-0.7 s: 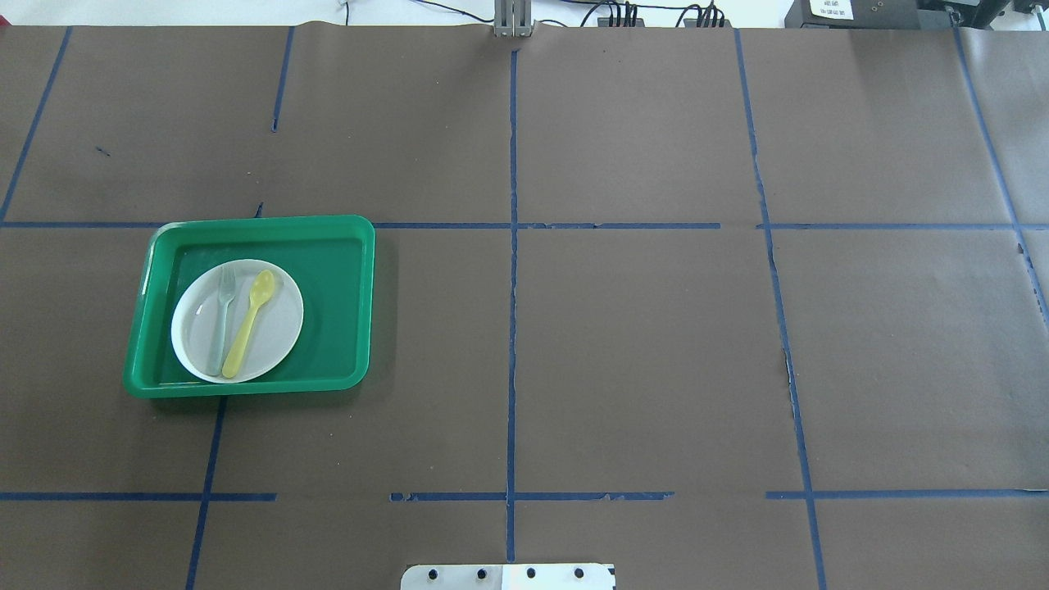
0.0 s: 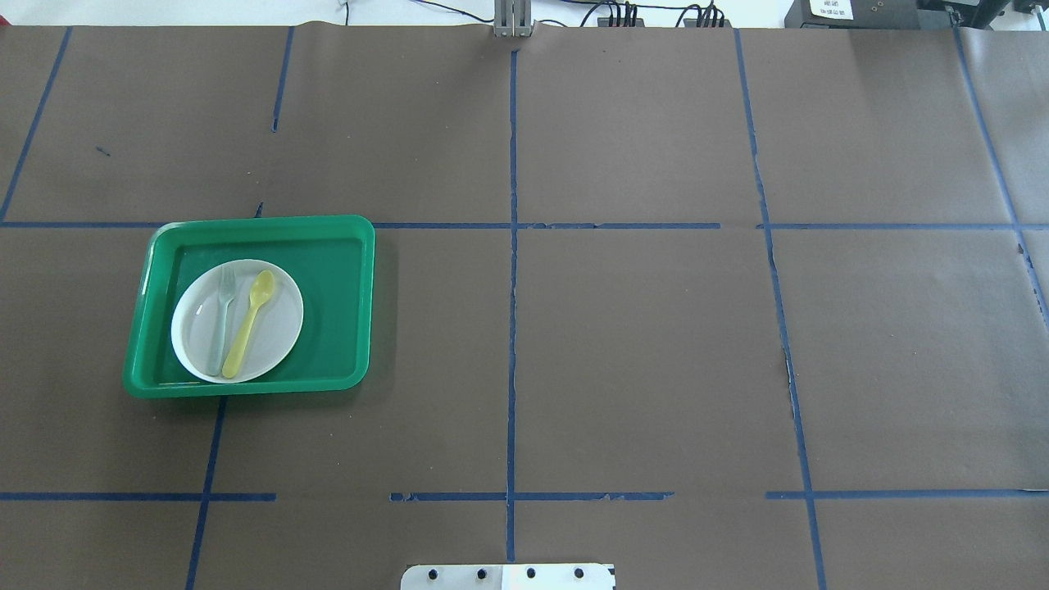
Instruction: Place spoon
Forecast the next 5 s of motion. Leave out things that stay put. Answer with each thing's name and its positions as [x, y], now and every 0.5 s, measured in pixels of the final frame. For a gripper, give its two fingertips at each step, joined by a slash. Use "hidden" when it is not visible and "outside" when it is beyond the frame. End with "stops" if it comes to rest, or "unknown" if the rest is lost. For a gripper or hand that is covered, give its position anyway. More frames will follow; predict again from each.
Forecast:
yellow plastic spoon: [249, 321] [249, 321] [249, 321] [249, 321] [249, 321] [249, 321] [249, 321] [249, 321] [246, 320] [242, 319] [240, 300]
robot's left gripper: outside outside [102, 235]/[175, 236] [190, 274]/[252, 274] [216, 294]/[266, 295] [230, 304]/[271, 305] [236, 312]/[275, 315] [238, 317]/[272, 319] [248, 319]/[261, 320] [250, 319]/[259, 320] [233, 295]/[243, 297]

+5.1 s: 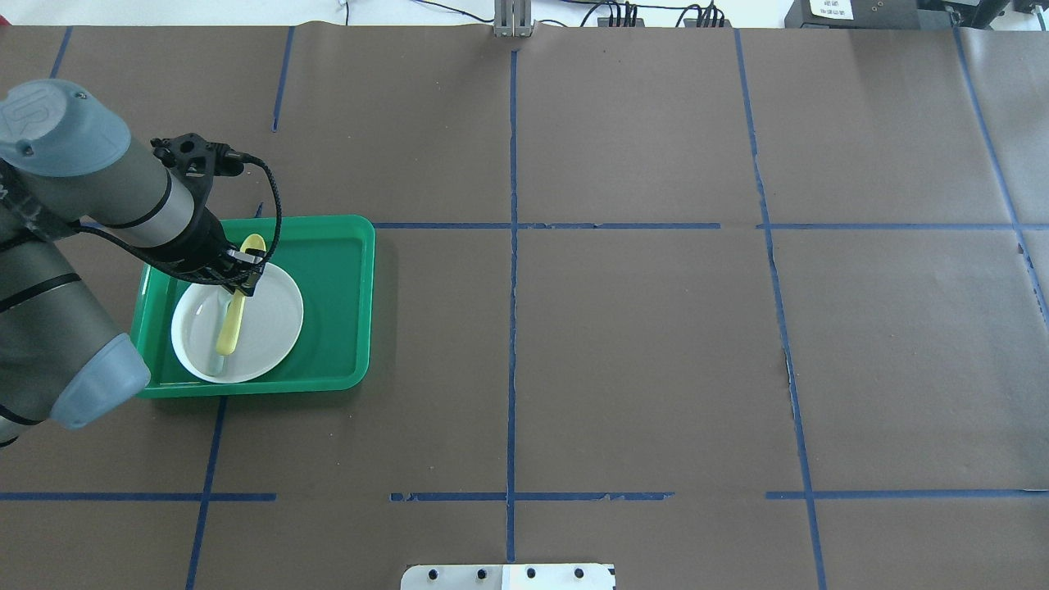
yellow plastic spoon: [239, 292] [300, 284] [320, 300] [326, 309] stops
robot's left gripper: [241, 288]/[251, 290] [297, 280]/[307, 279] [320, 299]/[330, 298] [320, 304]/[332, 303] [300, 291]/[346, 288] [225, 211]/[290, 211] [17, 118]/[88, 140] outside outside outside outside

